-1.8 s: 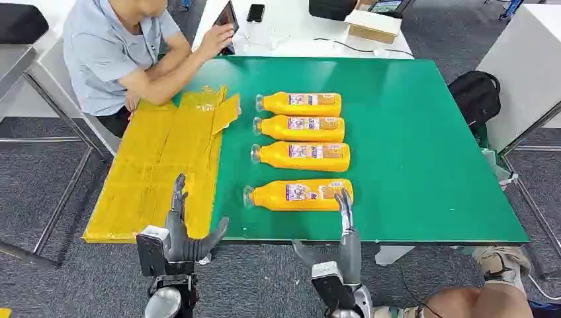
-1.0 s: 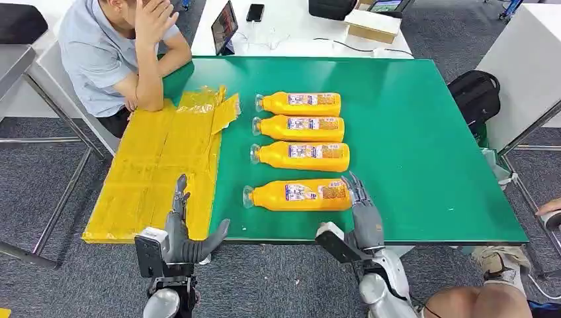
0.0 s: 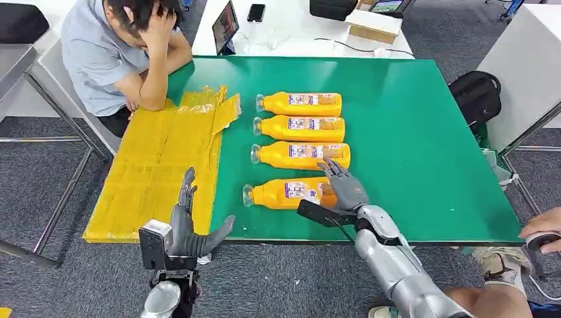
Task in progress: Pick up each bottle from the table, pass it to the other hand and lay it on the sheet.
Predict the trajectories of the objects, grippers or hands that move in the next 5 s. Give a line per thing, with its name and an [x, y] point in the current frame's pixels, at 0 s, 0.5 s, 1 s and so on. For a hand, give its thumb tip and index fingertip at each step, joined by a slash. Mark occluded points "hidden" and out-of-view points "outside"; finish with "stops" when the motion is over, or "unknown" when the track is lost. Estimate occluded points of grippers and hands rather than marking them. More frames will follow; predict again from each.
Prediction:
orange detergent bottle: [299, 193] [299, 192] [299, 185] [288, 189] [273, 186] [254, 178] [235, 170] [217, 192] [216, 201] [216, 202] [221, 202]
left robot hand: [233, 216]/[192, 168] [234, 215]/[193, 168] [232, 214]/[191, 167] [225, 210]/[182, 166] [232, 212]/[189, 168] [246, 217]/[207, 173] [261, 223]/[224, 178] [252, 222]/[218, 167] [244, 217]/[223, 171] [243, 215]/[229, 180] [246, 214]/[233, 182]
right robot hand: [311, 202]/[319, 163] [310, 201]/[314, 165] [312, 199]/[312, 170] [307, 205]/[306, 175] [292, 207]/[295, 173] [271, 207]/[280, 167] [250, 206]/[266, 160] [235, 226]/[239, 178] [229, 240]/[235, 182] [227, 246]/[235, 182] [229, 247]/[239, 184]
seated person's right hand: [126, 9]/[156, 3] [134, 16]/[155, 11] [133, 11]/[151, 1] [122, 13]/[131, 0] [119, 12]/[126, 0] [121, 9]/[131, 0] [123, 5]/[137, 0] [148, 4]/[156, 0] [149, 10]/[156, 0] [133, 9]/[148, 4] [128, 7]/[146, 4]
second person's hand: [541, 249]/[520, 235] [547, 252]/[529, 238] [556, 262]/[537, 249] outside outside outside outside outside outside outside outside

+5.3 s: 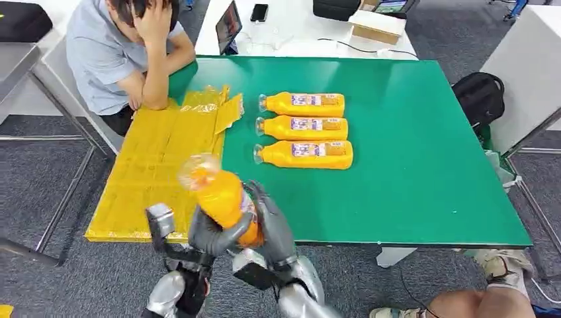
orange detergent bottle: [225, 201] [211, 194] [197, 188] [194, 191] [198, 190] [198, 190] [188, 177] [176, 160] [169, 139] [179, 101] [182, 91]
orange detergent bottle: [305, 155] [303, 154] [301, 153] [301, 154] [303, 155] [303, 155] [307, 167] [312, 183] [316, 196] [316, 194] [317, 191]
left robot hand: [250, 213]/[237, 183] [233, 207]/[222, 174] [216, 200]/[206, 165] [211, 203]/[206, 171] [214, 208]/[209, 163] [225, 210]/[216, 161] [204, 200]/[185, 160] [174, 187]/[144, 158] [152, 176]/[114, 155] [165, 171]/[125, 144] [173, 169]/[134, 140]
right robot hand: [231, 249]/[245, 184] [264, 245]/[278, 176] [296, 241]/[311, 169] [295, 241]/[305, 170] [288, 241]/[295, 173] [285, 242]/[289, 175] [293, 238]/[301, 177] [305, 232]/[316, 179] [314, 225]/[329, 179] [316, 210]/[333, 169] [321, 202]/[336, 166]
seated person's right hand: [131, 7]/[147, 3] [129, 5]/[144, 1] [127, 3]/[140, 0] [129, 3]/[140, 0] [158, 13]/[166, 7] [233, 129]/[244, 133] [228, 156]/[240, 164] [201, 155]/[212, 163] [181, 146]/[192, 153] [190, 100]/[200, 106] [165, 30]/[178, 32]

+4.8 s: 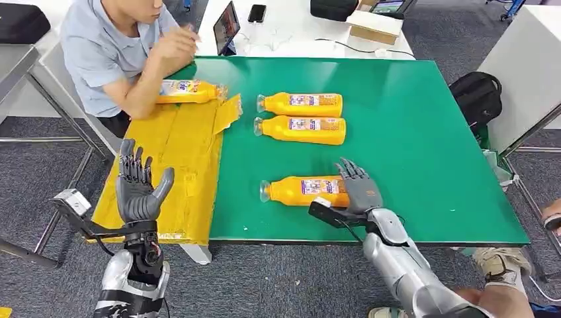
orange detergent bottle: [316, 191] [317, 189] [309, 177] [282, 167] [272, 162] [259, 159] [242, 156] [234, 160] [220, 167] [212, 174] [188, 191]
left robot hand: [170, 169]/[130, 140] [177, 170]/[140, 140] [183, 175]/[147, 142] [196, 182]/[158, 146] [220, 201]/[188, 150] [239, 217]/[209, 156] [253, 228]/[221, 163] [249, 228]/[219, 165] [239, 228]/[211, 168] [227, 227]/[202, 167] [222, 208]/[206, 144]
right robot hand: [318, 203]/[337, 164] [326, 200]/[335, 169] [325, 190]/[326, 160] [306, 186]/[303, 150] [290, 190]/[297, 146] [269, 191]/[284, 146] [245, 191]/[263, 147] [242, 191]/[253, 145] [240, 197]/[239, 147] [238, 198]/[232, 149] [224, 215]/[213, 168]
seated person's right hand: [185, 32]/[198, 36] [136, 27]/[147, 27] [116, 25]/[126, 22] [114, 24]/[125, 21] [114, 24]/[125, 21] [114, 23]/[125, 20] [113, 22]/[124, 19] [113, 22]/[124, 19] [113, 22]/[123, 19] [111, 22]/[122, 19] [103, 21]/[110, 17]

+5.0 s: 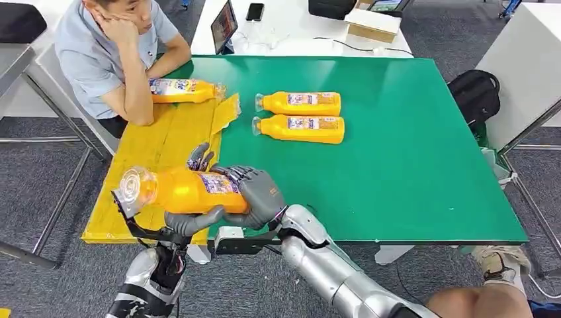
orange detergent bottle: [188, 191] [182, 193] [182, 175] [181, 157] [174, 150] [172, 170] [174, 177] [178, 180] stops
orange detergent bottle: [300, 129] [300, 129] [300, 129] [300, 129] [300, 129] [300, 129] [300, 129] [300, 129] [305, 135] [319, 148] [311, 180]
left robot hand: [222, 208]/[206, 144] [223, 206]/[202, 142] [216, 191]/[188, 140] [209, 175]/[173, 139] [191, 167]/[154, 136] [181, 186]/[173, 152] [186, 192]/[181, 156] [201, 178]/[185, 134] [191, 158]/[164, 116] [144, 131]/[103, 106] [145, 152]/[89, 121]
right robot hand: [224, 215]/[213, 168] [221, 216]/[208, 168] [218, 232]/[209, 179] [216, 248]/[211, 190] [216, 261]/[214, 198] [222, 270]/[216, 200] [225, 265]/[219, 200] [229, 266]/[221, 202] [236, 263]/[230, 201] [248, 254]/[249, 193] [296, 226]/[304, 175]
seated person's right hand: [103, 21]/[110, 17] [93, 22]/[95, 16] [94, 22]/[95, 15] [94, 22]/[96, 15] [95, 22]/[96, 15] [95, 22]/[96, 15] [93, 22]/[95, 16] [102, 21]/[107, 16] [153, 60]/[160, 59] [266, 158]/[275, 165] [245, 180]/[256, 187]

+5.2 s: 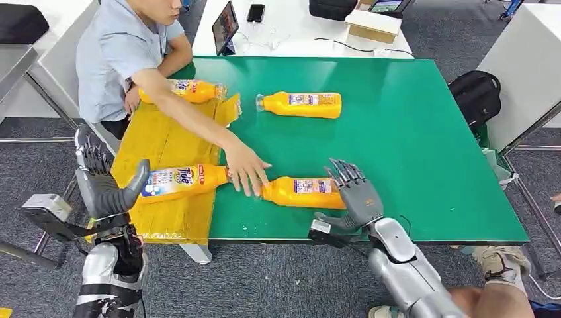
orange detergent bottle: [180, 182] [165, 156] [167, 136] [169, 117] [170, 110] stops
orange detergent bottle: [308, 192] [309, 193] [306, 194] [302, 195] [297, 196] [290, 198] [270, 174] [274, 146] [236, 167] [211, 166] [189, 159]
left robot hand: [146, 161]/[83, 127] [156, 168]/[97, 133] [164, 164]/[109, 127] [173, 160]/[120, 122] [177, 158]/[125, 119] [178, 157]/[127, 118] [166, 155]/[104, 118] [248, 219]/[222, 149] [252, 212]/[220, 160] [236, 197]/[198, 159] [215, 180]/[172, 154]
right robot hand: [316, 214]/[326, 168] [326, 213]/[344, 171] [324, 214]/[334, 175] [322, 214]/[325, 178] [318, 216]/[319, 181] [314, 218]/[316, 183] [289, 208]/[297, 167] [288, 188]/[308, 143] [258, 208]/[267, 160] [248, 223]/[256, 168] [243, 236]/[252, 175]
seated person's right hand: [237, 189]/[248, 196] [165, 165]/[177, 171] [137, 109]/[151, 112] [109, 52]/[124, 52] [97, 33]/[109, 31] [96, 39]/[100, 37] stops
second person's hand: [559, 213]/[551, 199] [544, 227]/[529, 211] [548, 235]/[532, 220] [551, 243]/[535, 230] outside outside outside outside outside outside outside

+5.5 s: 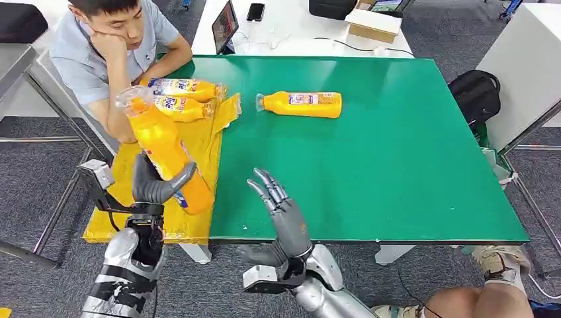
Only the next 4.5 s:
orange detergent bottle: [167, 153] [183, 173] [189, 182] [192, 185] [195, 187] [197, 189] [197, 189] [197, 189] [185, 171] [161, 136]
orange detergent bottle: [300, 105] [300, 105] [300, 105] [302, 104] [305, 104] [308, 109] [311, 138] [314, 166] [315, 183] [315, 183]
left robot hand: [194, 163]/[146, 149] [206, 185]/[186, 154] [202, 198]/[197, 162] [200, 185]/[190, 144] [200, 165]/[180, 119] [198, 150]/[167, 101] [187, 154]/[141, 110] [175, 158]/[115, 119] [169, 161]/[101, 123] [170, 161]/[103, 121]
right robot hand: [238, 249]/[248, 181] [274, 236]/[283, 174] [268, 243]/[273, 179] [263, 245]/[267, 180] [262, 246]/[265, 180] [265, 243]/[269, 178] [286, 226]/[294, 173] [306, 210]/[320, 167] [318, 199]/[334, 163] [316, 197]/[331, 162]
seated person's right hand: [93, 35]/[97, 33] [89, 34]/[93, 30] [89, 33]/[93, 30] [142, 57]/[147, 54] [208, 88]/[216, 85] [260, 117]/[269, 116] [252, 146]/[262, 146] [245, 174]/[256, 175] [219, 176]/[231, 178] [177, 144]/[188, 148]

